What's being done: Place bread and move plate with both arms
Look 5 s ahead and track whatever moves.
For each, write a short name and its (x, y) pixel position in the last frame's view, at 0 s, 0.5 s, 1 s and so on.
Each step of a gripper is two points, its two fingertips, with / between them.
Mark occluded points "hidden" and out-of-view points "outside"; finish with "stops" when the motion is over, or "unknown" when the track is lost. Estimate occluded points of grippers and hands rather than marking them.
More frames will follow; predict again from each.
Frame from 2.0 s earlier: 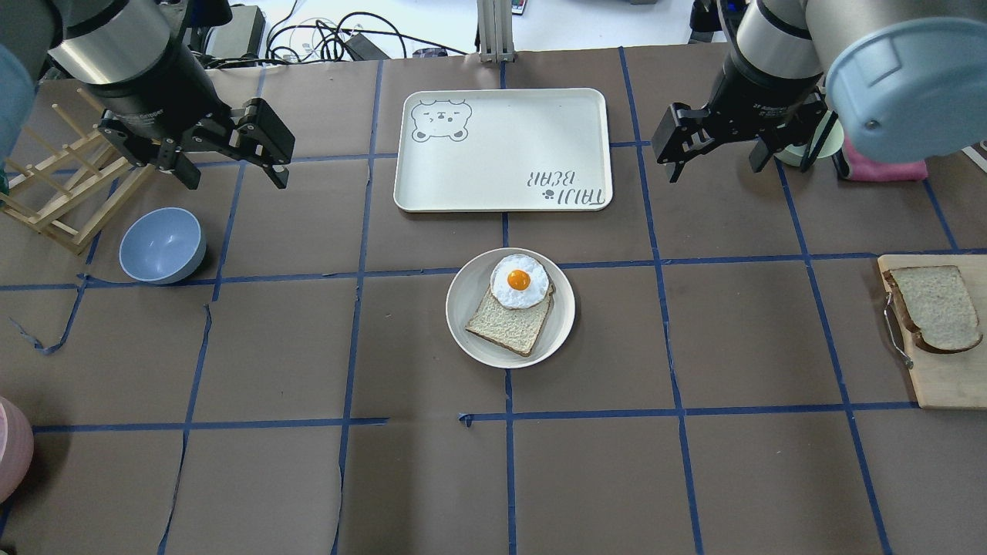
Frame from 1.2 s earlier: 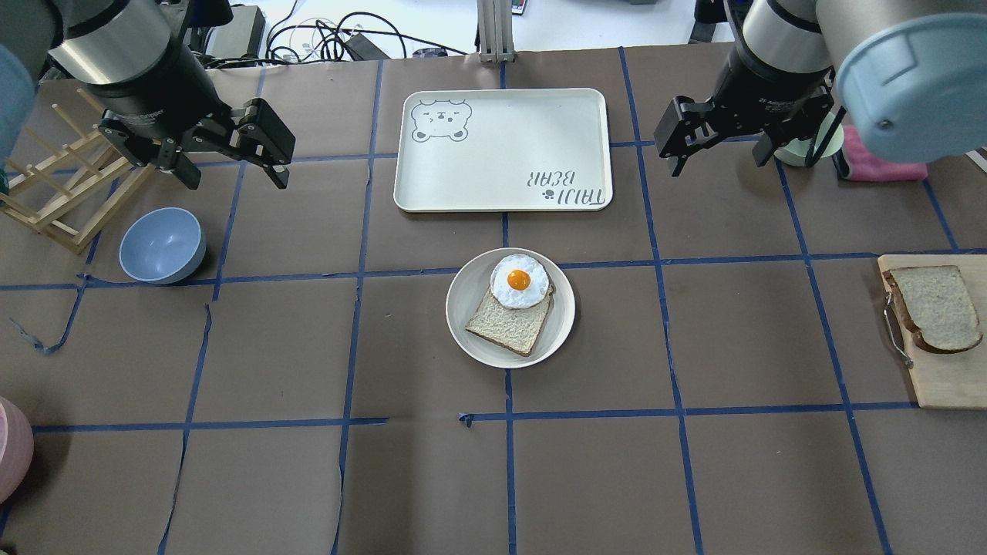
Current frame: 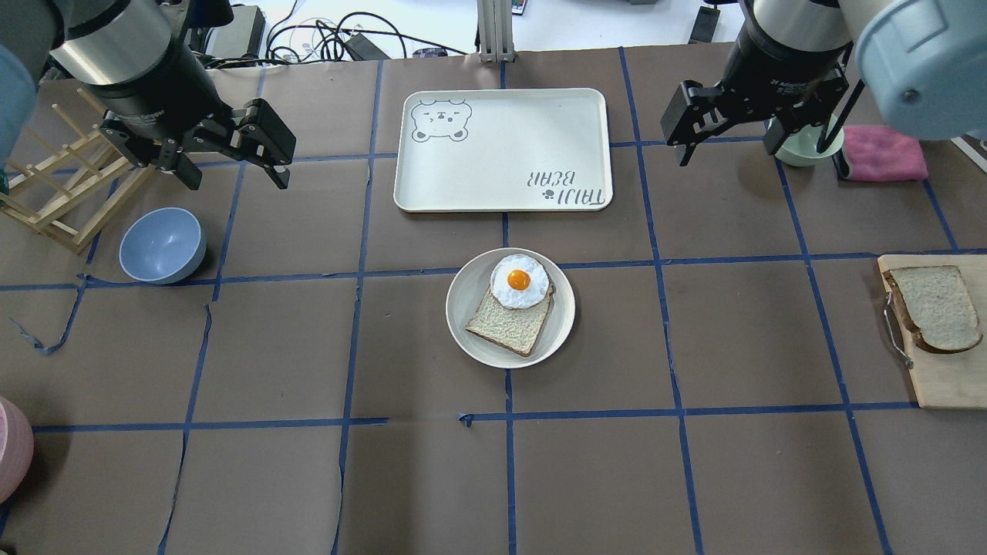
robot's right gripper: (683, 159)/(765, 149) (685, 158)/(766, 148) (715, 153)/(795, 146) (837, 146)/(910, 147) (940, 203)/outside (951, 265)/outside (945, 294)/outside (936, 301)/(975, 307) (952, 320)/(975, 323) (960, 325)/(984, 327) (965, 319)/(982, 320)

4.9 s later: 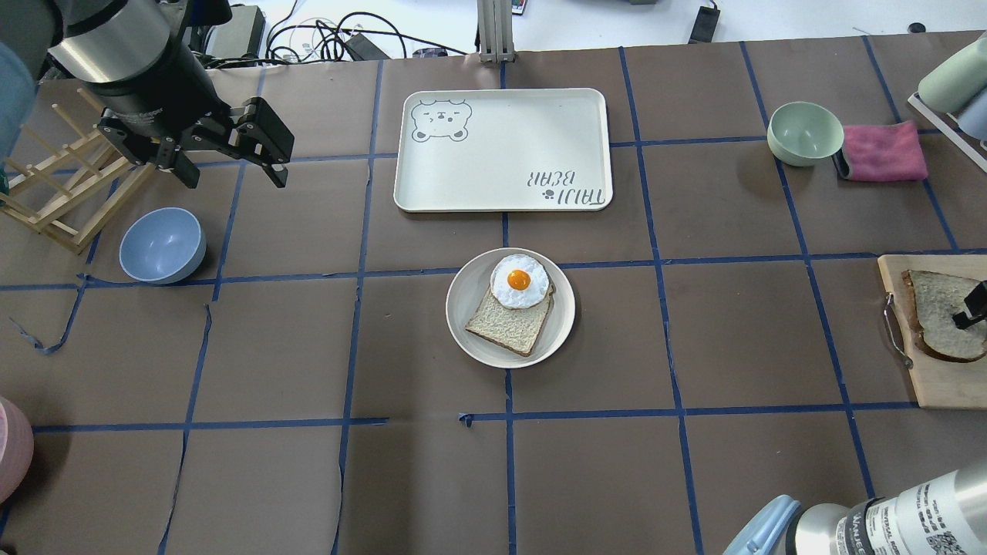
bread slice with dark crust: (947, 315) (943, 304) (945, 293) (913, 239) (727, 211) (550, 232) (505, 267) (495, 286) (491, 297) (497, 301) (501, 304)
robot's left gripper: (201, 182)/(281, 180) (201, 181)/(281, 179) (202, 181)/(283, 179) (202, 181)/(283, 179) (202, 181)/(282, 179) (202, 181)/(282, 179) (201, 182)/(281, 180) (202, 182)/(282, 180) (208, 186)/(288, 183) (222, 196)/(301, 179) (262, 235)/(333, 205)
robot's right gripper: (962, 321)/(982, 323) (972, 306)/(980, 306) (977, 290)/(985, 288) (952, 229)/(960, 227) (747, 202)/(755, 201) (565, 227)/(573, 228) (521, 270)/(529, 272) (508, 290)/(515, 292) (510, 296)/(517, 298) (515, 281)/(538, 286) (530, 222)/(586, 230)

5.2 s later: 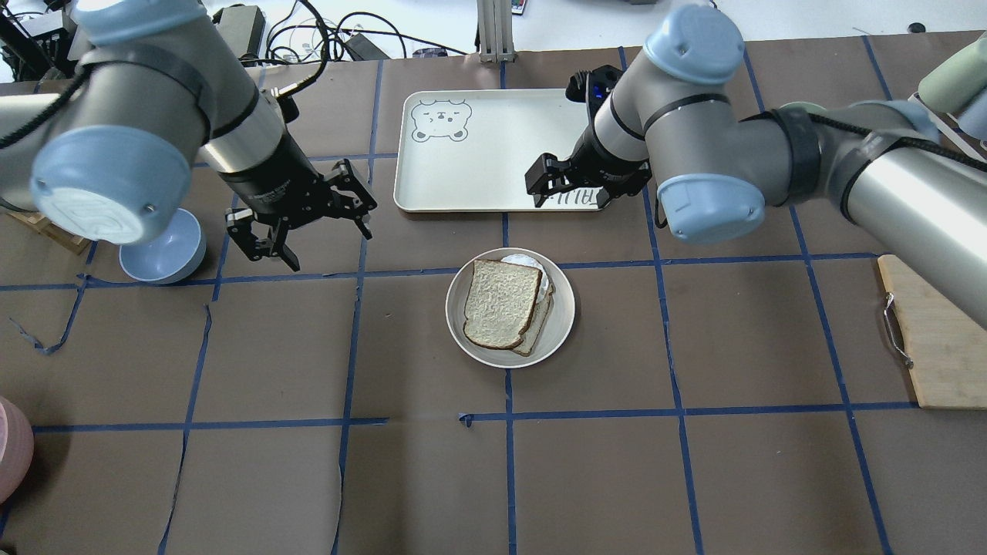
bread slice with dark crust: (501, 304) (501, 304) (501, 304) (502, 301) (505, 290) (512, 263) (498, 175) (490, 148) stops
round white plate: (510, 307) (510, 307) (510, 307) (513, 304) (517, 293) (526, 264) (513, 176) (506, 147) stops
square pale bread slice: (510, 316) (510, 316) (510, 316) (513, 312) (519, 301) (527, 272) (516, 182) (507, 154) stops
fried egg: (520, 281) (520, 281) (520, 281) (519, 277) (520, 266) (529, 238) (515, 151) (503, 126) stops
robot's left gripper: (299, 263)/(364, 233) (378, 315)/(431, 294) (410, 319)/(456, 302) (423, 322)/(457, 310) (458, 317)/(460, 316) (464, 296)/(466, 295) (455, 204)/(457, 203) (453, 166)/(455, 165) (452, 166)/(458, 161) (428, 161)/(457, 139) (374, 178)/(423, 150)
robot's right gripper: (540, 200)/(597, 202) (589, 146)/(656, 134) (626, 130)/(704, 113) (641, 124)/(722, 109) (692, 131)/(777, 119) (705, 133)/(795, 122) (696, 139)/(785, 128) (692, 134)/(780, 123) (690, 132)/(778, 122) (685, 127)/(772, 118) (678, 123)/(764, 117)

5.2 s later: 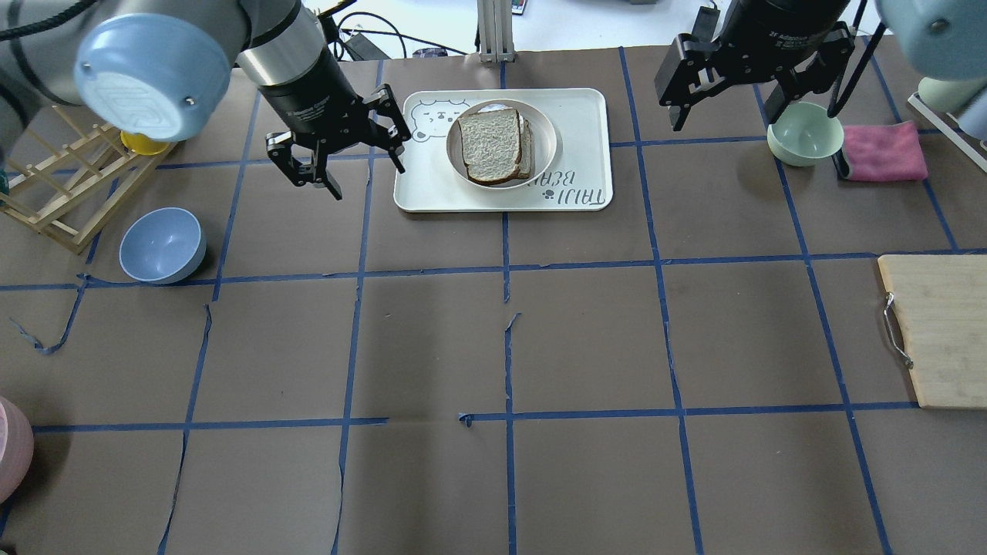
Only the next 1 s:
robot's left gripper: (342, 194)/(398, 169) (269, 214)/(338, 202) (246, 185)/(327, 176)

